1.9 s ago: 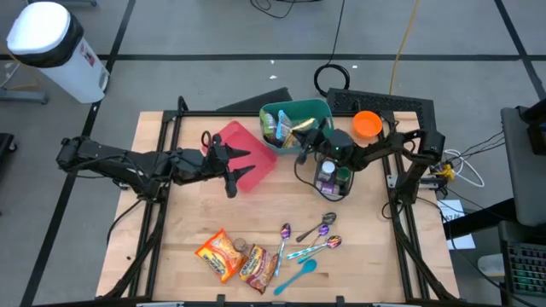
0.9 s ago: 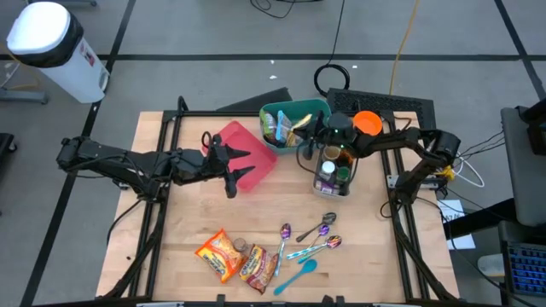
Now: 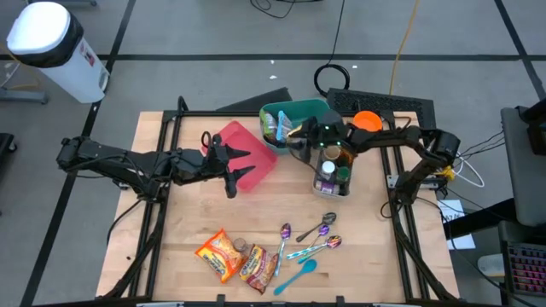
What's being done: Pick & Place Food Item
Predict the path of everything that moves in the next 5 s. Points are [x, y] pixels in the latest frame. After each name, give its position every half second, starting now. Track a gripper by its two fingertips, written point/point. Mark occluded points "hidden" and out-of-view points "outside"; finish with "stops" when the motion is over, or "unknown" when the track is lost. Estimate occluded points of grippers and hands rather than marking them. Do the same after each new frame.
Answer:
robot's right gripper: [286, 143]/[289, 135] [286, 134]/[294, 123] [296, 129]/[305, 120] [299, 139]/[307, 130] [297, 134]/[305, 125] [300, 126]/[304, 123] [298, 122]/[298, 122] [297, 127]/[300, 123] [295, 128]/[302, 122] [294, 125]/[294, 125] [284, 136]/[284, 136]

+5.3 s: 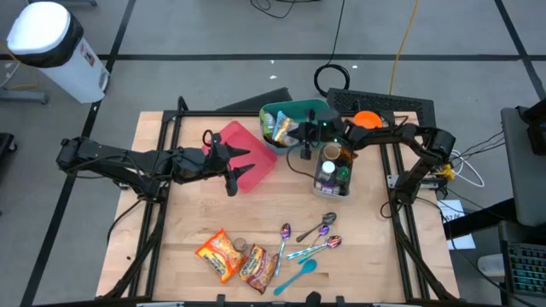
orange snack bag: [222, 255] [222, 255] [222, 255] [222, 256] [222, 258] [221, 258] [218, 253] [221, 220] [233, 203] [247, 207] [254, 217]
robot's left gripper: [250, 151]/[255, 164] [250, 151]/[255, 164] [249, 168]/[251, 180] [219, 217]/[220, 229] [212, 222]/[216, 233] [216, 233]/[218, 244] [214, 232]/[214, 233] [219, 208]/[219, 208] [231, 204]/[231, 204] [244, 205]/[244, 205] [265, 214]/[265, 214]
robot's right gripper: [287, 133]/[287, 132] [286, 134]/[288, 124] [291, 161]/[291, 149] [299, 215]/[295, 203] [298, 217]/[294, 204] [300, 222]/[295, 209] stops

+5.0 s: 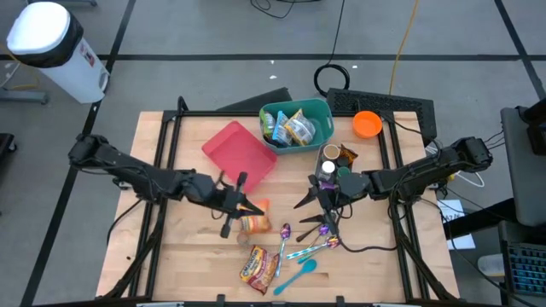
orange snack bag: [254, 217] [254, 209] [254, 209] [255, 209] [255, 208] [258, 211] [262, 220] [264, 236] [264, 236] [264, 236] [260, 232]
robot's left gripper: [265, 214]/[265, 214] [267, 212]/[267, 212] [264, 206]/[265, 213] [259, 203]/[261, 215] [258, 206]/[259, 212] [260, 209]/[260, 209] [265, 233]/[265, 233] [263, 244]/[263, 244] [263, 245]/[263, 245] [263, 244]/[263, 244] [261, 240]/[261, 240]
robot's right gripper: [299, 221]/[294, 208] [298, 216]/[295, 203] [297, 213]/[294, 200] [297, 213]/[294, 200] [297, 213]/[294, 201] [297, 212]/[295, 199] [296, 208]/[294, 196] [283, 223]/[278, 209] [273, 228]/[266, 215] [273, 228]/[272, 226] [289, 233]/[287, 230]

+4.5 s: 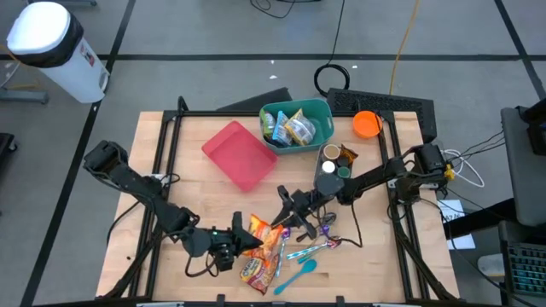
orange snack bag: [264, 236] [260, 232] [264, 230] [271, 230] [276, 231] [274, 233] [275, 231] [277, 229] [277, 229] [282, 228] [291, 230]
robot's left gripper: [263, 244]/[263, 244] [261, 240]/[261, 240] [262, 242]/[262, 242] [269, 241]/[269, 241] [271, 241]/[271, 242] [269, 240]/[269, 240] [274, 235]/[274, 235] [276, 231]/[276, 231] [278, 229]/[277, 229] [284, 206]/[282, 216] [275, 190]/[273, 207]
robot's right gripper: [273, 228]/[272, 226] [289, 233]/[287, 230] [296, 242]/[284, 227] [296, 217]/[287, 203] [315, 197]/[310, 183] [314, 210]/[306, 193] [296, 227]/[285, 210] [293, 226]/[285, 213] [289, 219]/[289, 219] [294, 217]/[294, 217] [294, 218]/[294, 218]

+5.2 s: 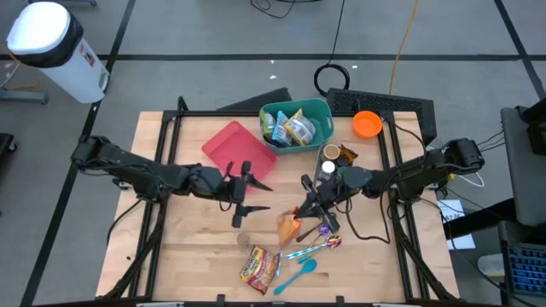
orange snack bag: [289, 229] [291, 157] [296, 130] [302, 131] [308, 133] [312, 133] [317, 133] stops
robot's left gripper: [273, 190]/[271, 207] [266, 188]/[265, 204] [265, 167]/[266, 183] [263, 155]/[266, 170] [263, 154]/[267, 169] [264, 154]/[267, 169] [266, 175]/[266, 189] [263, 194]/[261, 209] [248, 217]/[245, 231] [245, 233]/[240, 246] [251, 233]/[246, 246]
robot's right gripper: [293, 215]/[293, 215] [293, 138]/[293, 138] [307, 108]/[307, 108] [314, 121]/[314, 121] [297, 124]/[298, 120] [295, 123]/[300, 109] [299, 172]/[296, 155] [304, 214]/[299, 197] stops

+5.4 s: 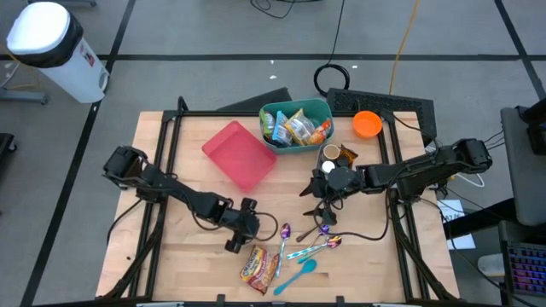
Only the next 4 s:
small clear jar: hidden [246, 232] [247, 229] [250, 231] [255, 234] [260, 235] [266, 238] [268, 239] [270, 241]
robot's left gripper: [258, 224]/[253, 237] [248, 216]/[245, 230] [238, 217]/[235, 230] [246, 227]/[243, 240] [252, 225]/[249, 238] [254, 231]/[250, 244] [263, 231]/[258, 244] [271, 234]/[264, 246] [274, 237]/[267, 249]

